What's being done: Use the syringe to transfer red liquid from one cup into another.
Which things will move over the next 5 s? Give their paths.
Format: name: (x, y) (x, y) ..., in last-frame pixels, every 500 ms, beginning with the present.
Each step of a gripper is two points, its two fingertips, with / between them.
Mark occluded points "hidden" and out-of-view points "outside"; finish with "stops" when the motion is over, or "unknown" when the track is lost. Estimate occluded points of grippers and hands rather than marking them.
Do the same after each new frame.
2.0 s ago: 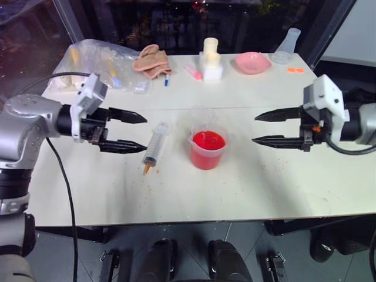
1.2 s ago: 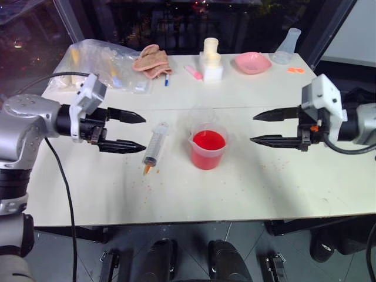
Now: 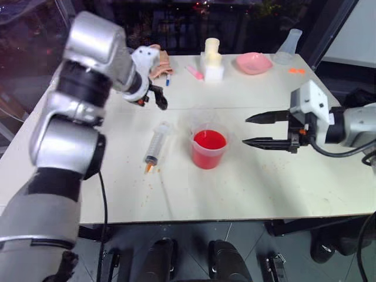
clear syringe with orange tip: (155, 146) (155, 146) (155, 145) (155, 145) (154, 133) (205, 57) (228, 64) (225, 99) (221, 109) stops
left gripper: (139, 102)/(165, 109) (134, 129)/(163, 133) (142, 140)/(167, 142) (145, 139)/(165, 140) (146, 127)/(162, 129) (197, 49)/(217, 47) (222, 57)/(243, 60) (220, 91)/(239, 103) (216, 102)/(233, 114) stops
right gripper: (245, 121)/(242, 141) (244, 121)/(241, 142) (245, 121)/(241, 141) (245, 121)/(241, 141) (246, 121)/(241, 142) (265, 96)/(255, 114) (280, 80)/(266, 94) (270, 77)/(256, 87) (245, 80)/(231, 88) (236, 83)/(224, 89) (232, 84)/(225, 87)

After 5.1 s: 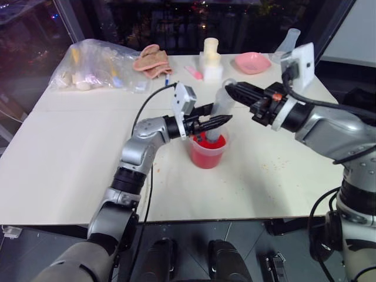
clear syringe with orange tip: (220, 110) (221, 107) (223, 103) (226, 96) (220, 42) (210, 60) (207, 78) (205, 80) (204, 82) (203, 84) (204, 87)
left gripper: (217, 103)/(233, 116) (216, 102)/(233, 113) (217, 98)/(235, 109) (219, 90)/(239, 101) (210, 39)/(234, 45) (200, 58)/(222, 64) (199, 76)/(217, 82) (198, 77)/(217, 83) (197, 78)/(216, 84) (196, 80)/(215, 86) (198, 82)/(216, 87)
right gripper: (231, 84)/(225, 87) (230, 78)/(224, 82) (235, 71)/(225, 75) (241, 61)/(228, 67) (267, 55)/(253, 58) (242, 52)/(230, 58) (222, 41)/(209, 45) (214, 50)/(206, 53) (212, 52)/(205, 55) (209, 55)/(204, 58) (210, 61)/(205, 64)

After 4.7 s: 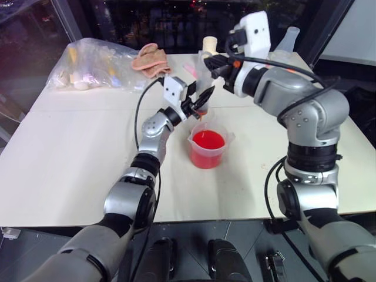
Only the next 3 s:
clear syringe with orange tip: (203, 85) (205, 89) (207, 88) (195, 62) (180, 50) (155, 107) (154, 142)
left gripper: (196, 80)/(215, 86) (199, 82)/(217, 88) (199, 82)/(217, 87) (186, 55)/(204, 58) (170, 43)/(189, 44) (147, 100)/(163, 102) (140, 137)/(164, 139)
right gripper: (209, 57)/(204, 59) (210, 64)/(205, 67) (207, 67)/(183, 77) (239, 68)/(215, 74) (264, 69)/(240, 73) (263, 71)/(239, 76) (261, 72)/(237, 77)

